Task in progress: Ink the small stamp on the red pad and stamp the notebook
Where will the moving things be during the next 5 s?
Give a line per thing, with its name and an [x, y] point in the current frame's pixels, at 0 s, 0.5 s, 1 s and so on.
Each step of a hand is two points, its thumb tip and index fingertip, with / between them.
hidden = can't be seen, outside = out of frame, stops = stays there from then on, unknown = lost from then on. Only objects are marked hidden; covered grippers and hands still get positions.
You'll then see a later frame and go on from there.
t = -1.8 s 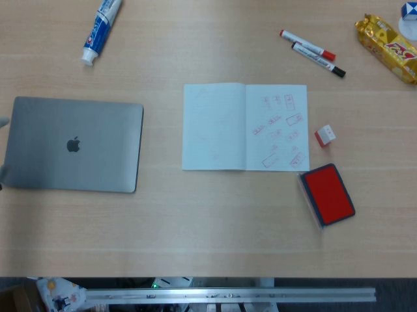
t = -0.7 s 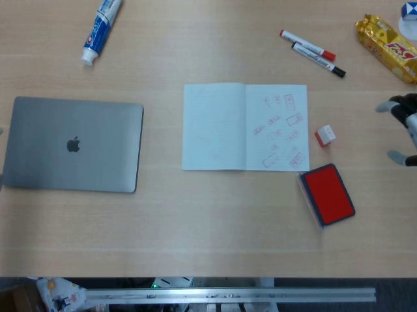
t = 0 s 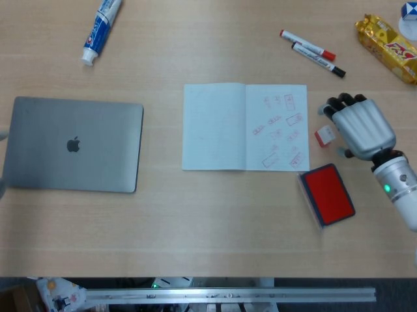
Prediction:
small white and red stamp: [325, 136] [325, 136] [329, 133] [332, 131] [334, 129] [334, 129] [333, 128] [332, 128] [330, 128] [329, 143] [328, 175]
right robot hand: [339, 150]/[320, 112] [323, 146]/[306, 109] [333, 140]/[318, 103] [341, 136]/[328, 98] [345, 137]/[333, 103] [343, 135]/[335, 114] [338, 132]/[333, 118] [337, 131]/[333, 119] [336, 131]/[332, 120] [335, 146]/[329, 136] [333, 179]/[325, 169]
left robot hand: [3, 181]/[7, 134] [3, 183]/[7, 135] [2, 183]/[6, 136] [1, 184]/[4, 136] [1, 183]/[1, 137] [0, 184]/[0, 138] outside outside outside outside [1, 188]/[1, 141]

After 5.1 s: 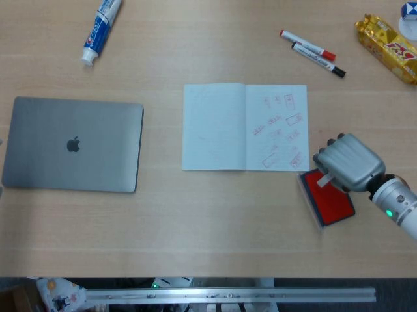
small white and red stamp: [328, 178] [328, 178] [328, 179] [329, 181] [329, 182] [330, 173] [317, 151] [290, 142] [269, 148] [251, 145] [242, 148]
right robot hand: [333, 181]/[325, 172] [333, 181]/[325, 172] [333, 182]/[325, 173] [334, 184]/[326, 175] [334, 185]/[326, 175] [337, 177]/[329, 167] [326, 155]/[319, 144] [299, 145]/[293, 134] [277, 150]/[270, 140] [258, 148]/[251, 138] [249, 150]/[241, 141]

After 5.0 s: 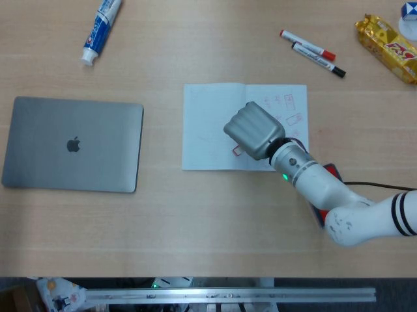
small white and red stamp: [242, 148] [237, 151] [237, 153] [235, 153] [235, 153] [238, 142] [238, 135] [236, 137] stops
right robot hand: [249, 150]/[241, 141] [244, 152]/[235, 144] [243, 153]/[235, 146] [241, 154]/[232, 146] [240, 154]/[231, 146] [245, 143]/[236, 135] [245, 136]/[236, 127] [242, 138]/[233, 130] stops

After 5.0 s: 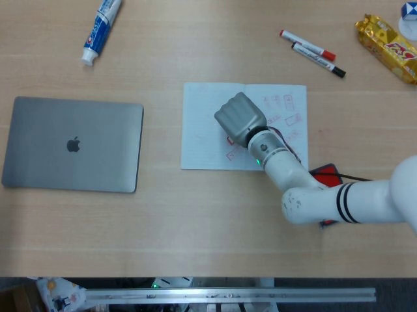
small white and red stamp: [234, 138] [233, 138] [240, 121] [238, 121] [236, 122] [235, 122] [234, 121] [236, 118] [255, 115] [304, 124] [334, 140]
right robot hand: [240, 138]/[231, 131] [239, 139]/[230, 132] [246, 122]/[238, 114] [244, 122]/[235, 114] [242, 122]/[233, 115] [241, 122]/[232, 114] [240, 121]/[231, 114] [242, 118]/[233, 110] [261, 117]/[253, 108] [311, 127]/[304, 117] [340, 143]/[333, 133]

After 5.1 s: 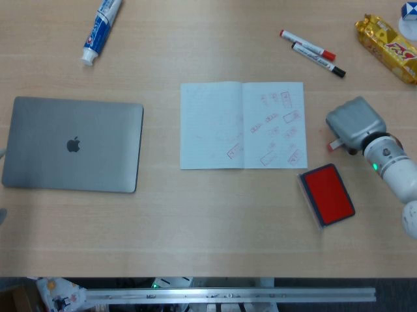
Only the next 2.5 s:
right robot hand: [345, 146]/[338, 136] [344, 146]/[338, 136] [345, 146]/[336, 134] [352, 143]/[338, 124] [375, 128]/[363, 102] outside

